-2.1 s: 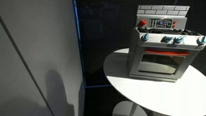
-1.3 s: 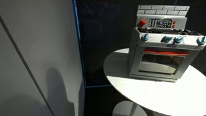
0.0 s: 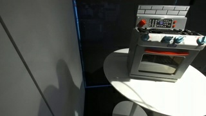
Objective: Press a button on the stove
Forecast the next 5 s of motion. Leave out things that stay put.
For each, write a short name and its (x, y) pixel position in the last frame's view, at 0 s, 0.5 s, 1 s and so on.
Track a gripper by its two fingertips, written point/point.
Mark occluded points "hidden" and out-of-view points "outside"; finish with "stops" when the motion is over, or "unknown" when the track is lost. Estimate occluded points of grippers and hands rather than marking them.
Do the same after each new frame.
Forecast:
black robot gripper: outside outside outside (187, 4)/(205, 4) (184, 7)/(202, 7) (179, 13)/(198, 13) (176, 17)/(194, 17) (175, 19)/(193, 19) (176, 20)/(194, 20) (176, 20)/(194, 21) (176, 21)/(194, 22)

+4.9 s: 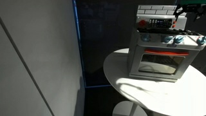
black robot gripper: (176, 21)/(194, 22) (175, 22)/(193, 22) (175, 22)/(193, 23) (175, 23)/(193, 23) (175, 23)/(193, 24) (174, 23)/(193, 23) (174, 23)/(193, 23) (174, 23)/(192, 23) (175, 22)/(193, 23) (178, 21)/(196, 21) (183, 18)/(202, 18)

